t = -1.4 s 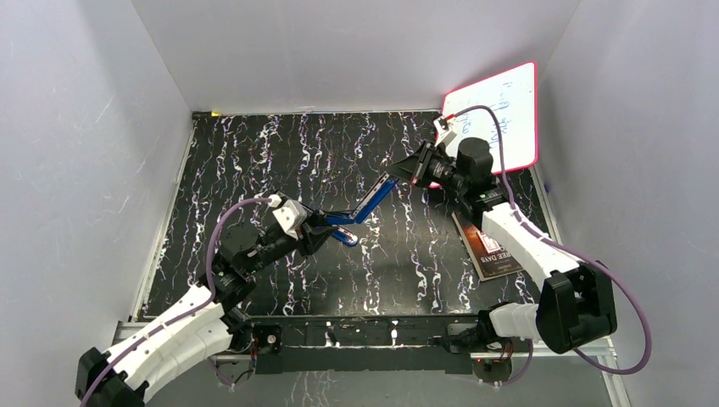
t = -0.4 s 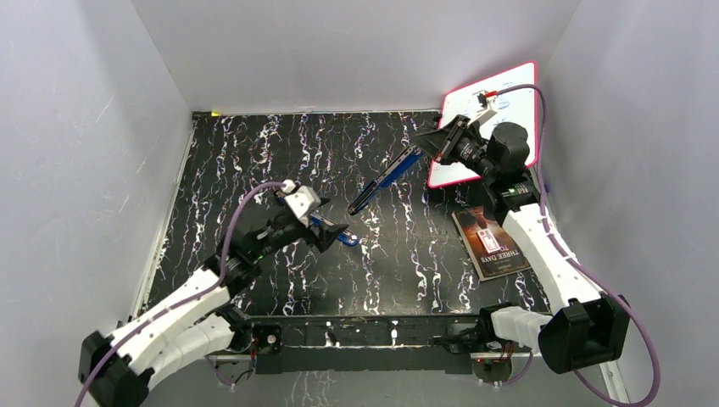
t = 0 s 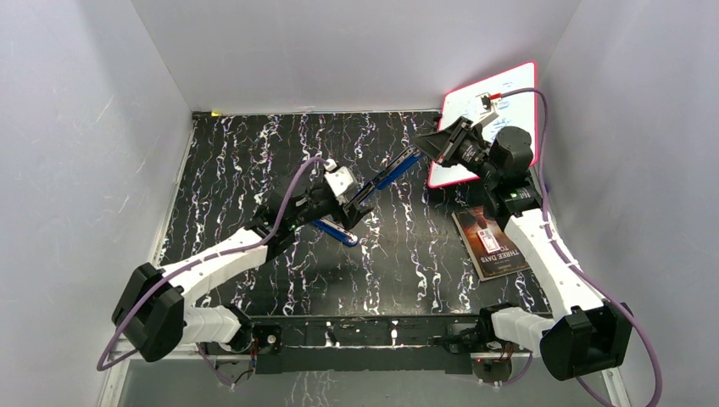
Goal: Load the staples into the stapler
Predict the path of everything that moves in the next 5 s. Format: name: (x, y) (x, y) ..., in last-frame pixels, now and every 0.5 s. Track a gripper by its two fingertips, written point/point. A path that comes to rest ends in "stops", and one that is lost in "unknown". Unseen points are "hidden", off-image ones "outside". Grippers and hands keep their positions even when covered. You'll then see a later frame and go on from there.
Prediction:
blue stapler: (386, 179) (379, 199) (371, 218) (361, 239) (339, 266) (334, 268) (334, 267) (334, 267) (334, 267) (331, 264) (322, 255)
left gripper: (362, 191)/(373, 209) (357, 205)/(364, 221) (353, 218)/(356, 232) (348, 234)/(347, 246) (338, 261)/(334, 271) (338, 264)/(333, 275) (333, 253)/(328, 266) (325, 236)/(318, 252) (318, 218)/(309, 237) (303, 196)/(302, 222) (285, 170)/(293, 200)
right gripper: (412, 141)/(424, 154) (415, 141)/(427, 157) (417, 141)/(431, 159) (419, 143)/(433, 164) (415, 164)/(430, 184) (404, 186)/(421, 200) (392, 211)/(408, 222) (378, 238)/(393, 247) (365, 264)/(378, 272) (356, 268)/(367, 275) (343, 260)/(354, 268)

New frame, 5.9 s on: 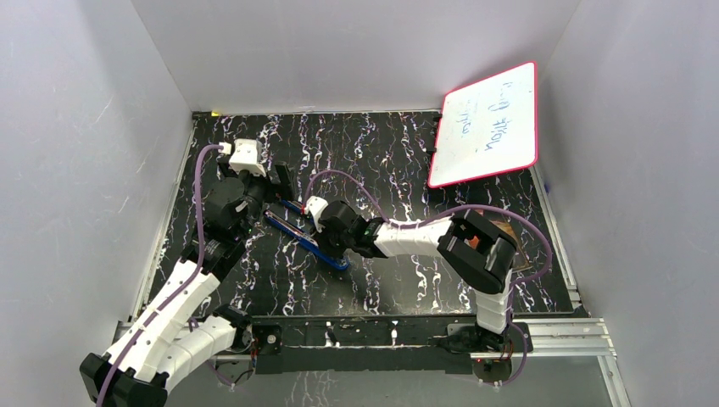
left gripper: (282, 165)/(290, 198) (283, 164)/(291, 197) (284, 163)/(293, 197) (286, 163)/(295, 197) (291, 162)/(300, 197) (295, 162)/(304, 198) stops
right gripper: (321, 247)/(333, 256) (325, 241)/(337, 252) (329, 234)/(341, 248) (357, 228)/(368, 244) (407, 225)/(417, 240) (457, 221)/(465, 235) (475, 219)/(483, 234) stops

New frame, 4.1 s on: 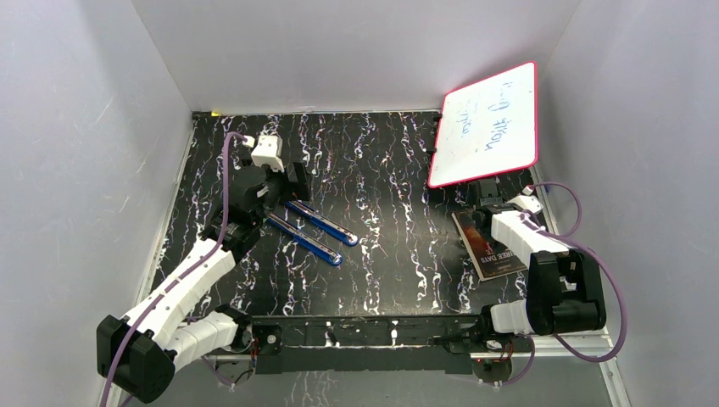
right gripper: (475, 220)/(484, 236) (475, 220)/(484, 236) (474, 220)/(483, 236) (474, 220)/(483, 236) (449, 220)/(459, 237) (421, 220)/(432, 237) (377, 204)/(392, 223) (364, 205)/(380, 219) (374, 215)/(391, 219) (377, 222)/(396, 219) (376, 223)/(395, 218)

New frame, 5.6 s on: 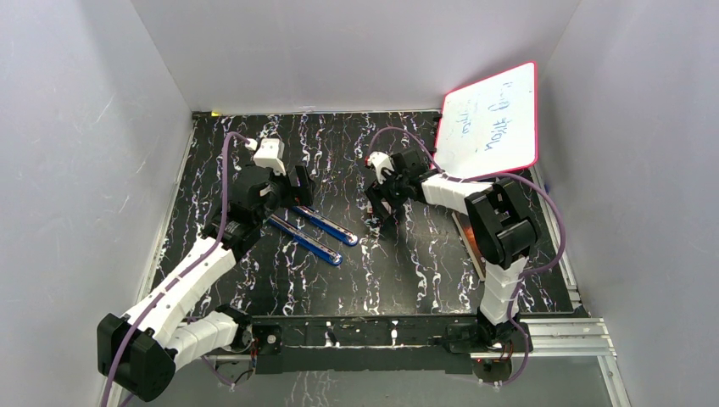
red and white staple box: (377, 209) (376, 209) (374, 212) (370, 212) (366, 209) (362, 206) stops
left gripper: (300, 165)/(312, 202) (301, 164)/(313, 201) (308, 154)/(322, 190) (307, 144)/(326, 177) (319, 148)/(342, 177) (328, 165)/(345, 188) (338, 177)/(347, 194) (348, 189)/(348, 200) stops
right gripper: (377, 219)/(393, 212) (378, 219)/(390, 214) (377, 220)/(386, 215) (374, 220)/(383, 213) (370, 217)/(379, 210) (367, 214)/(376, 208) stops

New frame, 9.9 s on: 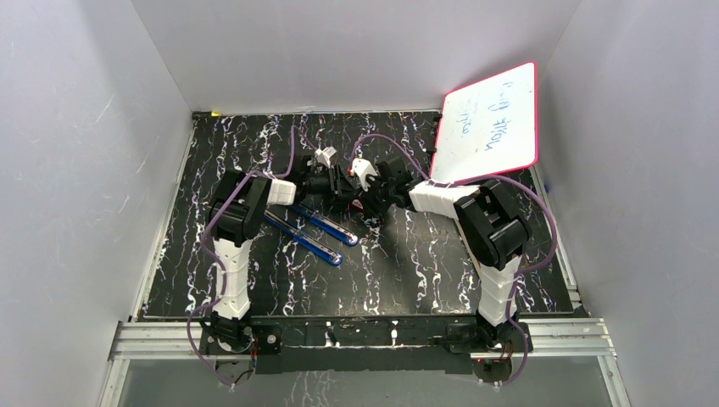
red and white staple box: (358, 205) (358, 205) (358, 205) (358, 206) (357, 204) (354, 202) (348, 199) (342, 195) (336, 191) stops
left gripper: (358, 191)/(354, 201) (358, 196)/(354, 204) (356, 198)/(352, 205) (355, 198)/(352, 204) (352, 197)/(349, 202) (347, 195)/(344, 201) (338, 187)/(339, 195) (327, 175)/(334, 187) (316, 164)/(329, 179) stops

